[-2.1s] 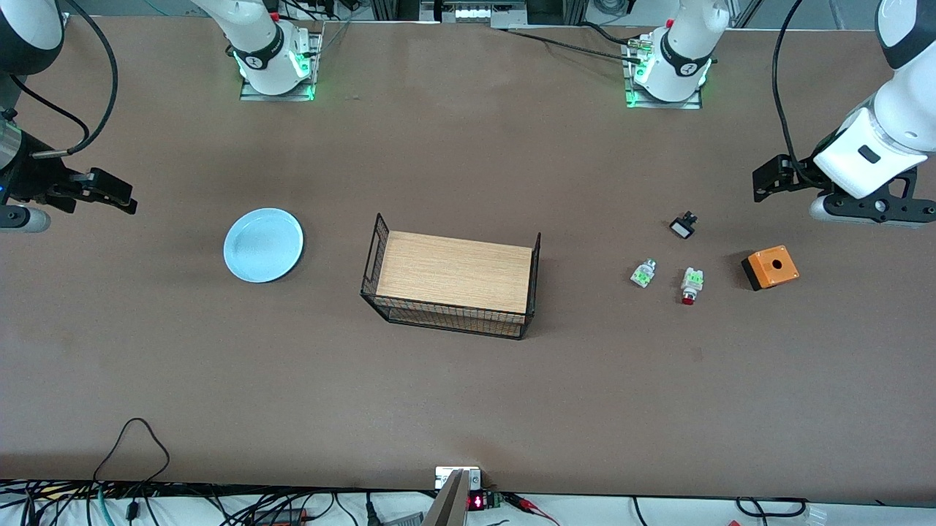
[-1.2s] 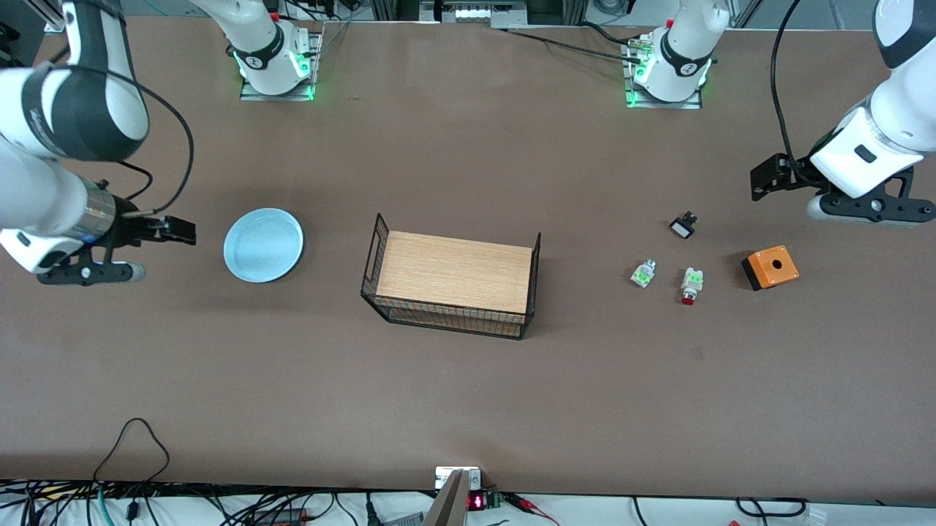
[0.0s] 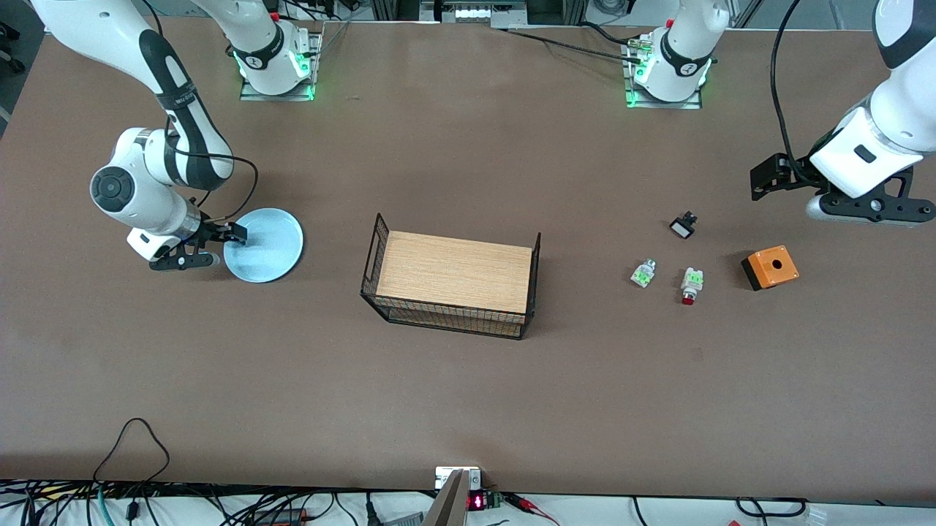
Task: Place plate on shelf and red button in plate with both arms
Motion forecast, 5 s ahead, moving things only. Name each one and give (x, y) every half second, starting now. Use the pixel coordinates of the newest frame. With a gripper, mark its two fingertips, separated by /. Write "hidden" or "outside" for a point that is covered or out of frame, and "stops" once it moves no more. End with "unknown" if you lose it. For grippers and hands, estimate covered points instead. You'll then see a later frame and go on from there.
light blue plate: (263, 244) (263, 244) (263, 240) (261, 227) (263, 192) (329, 179) (374, 197) (411, 223) (444, 245) (450, 255) (454, 260)
robot's left gripper: (755, 195)/(814, 200) (755, 195)/(814, 200) (755, 195)/(814, 200) (756, 195)/(815, 200) (756, 195)/(815, 200) (756, 195)/(815, 200) (756, 195)/(815, 200) (756, 195)/(815, 200) (757, 195)/(816, 200) (751, 198)/(807, 201) (726, 252)/(774, 256)
robot's right gripper: (204, 245)/(241, 242) (218, 246)/(241, 244) (227, 244)/(232, 243) (220, 224)/(223, 224) (215, 180)/(218, 180) (280, 149)/(284, 151) (354, 167)/(356, 170) (399, 185)/(402, 188) (412, 210)/(414, 213) (415, 227)/(418, 229) (412, 233)/(418, 240)

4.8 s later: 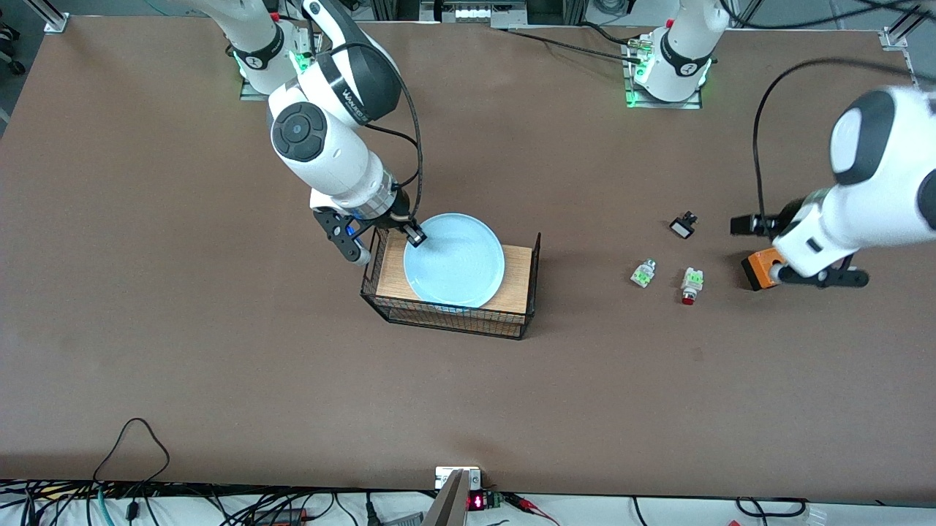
red button with green and white body: (692, 286) (692, 286) (692, 286) (692, 286) (714, 276) (660, 249) (572, 217) hidden hidden hidden (462, 264)
robot's left gripper: (736, 228)/(787, 230) (700, 277)/(741, 283) (681, 283)/(718, 292) (683, 286)/(699, 291) (702, 279)/(719, 284) (702, 244)/(723, 251) (583, 204)/(604, 213) (458, 217)/(479, 222) (449, 250)/(468, 254) (446, 253)/(475, 259) (470, 242)/(519, 249)
robot's right gripper: (417, 232)/(419, 234) (396, 232)/(413, 254) (323, 195)/(358, 226) (158, 220)/(208, 234) (65, 229)/(118, 231) (59, 217)/(112, 220) (48, 197)/(104, 199) stops

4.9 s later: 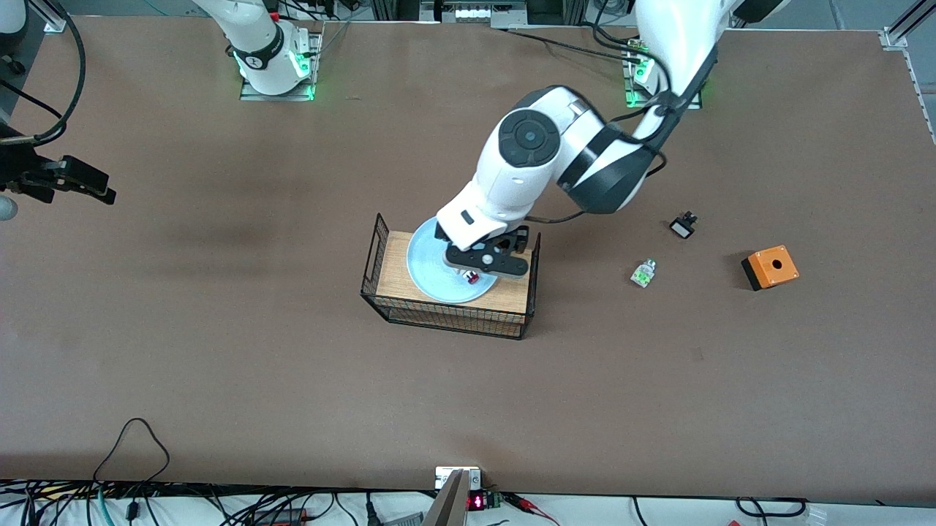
robot's left gripper: (452, 244)/(499, 252) (559, 234)/(613, 232) (651, 216)/(709, 212) (757, 206)/(820, 203) (779, 174)/(841, 176) (776, 171)/(839, 174) (776, 171)/(839, 174) stops

